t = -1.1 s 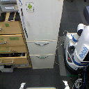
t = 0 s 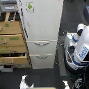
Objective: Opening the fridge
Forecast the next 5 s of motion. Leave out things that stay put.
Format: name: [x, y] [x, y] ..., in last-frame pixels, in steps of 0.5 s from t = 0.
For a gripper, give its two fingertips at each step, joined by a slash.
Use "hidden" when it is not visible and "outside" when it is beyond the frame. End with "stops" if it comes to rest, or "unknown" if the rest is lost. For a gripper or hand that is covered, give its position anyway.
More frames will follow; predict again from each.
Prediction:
robot's right gripper: [28, 75]/[34, 81] [29, 72]/[35, 77] [29, 69]/[35, 73] [29, 62]/[35, 65] [28, 50]/[33, 51] [26, 43]/[31, 44] [22, 31]/[28, 31] [21, 24]/[27, 25] [23, 25]/[28, 25] [24, 27]/[27, 27] [24, 28]/[27, 28]

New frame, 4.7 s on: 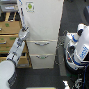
white fridge door: [41, 19] [41, 19] [41, 20] [40, 21] [40, 22] [40, 24] [42, 27] [46, 31] [49, 34] [62, 34] [73, 33]
robot's right gripper: [24, 27]/[27, 27] [24, 28]/[26, 28] [24, 28]/[25, 28] [24, 29]/[25, 29] [25, 37]/[26, 37] [24, 50]/[25, 50] [28, 52]/[28, 52] [26, 54]/[26, 54] [41, 48]/[42, 49] [55, 41]/[58, 46] [57, 39]/[62, 47]

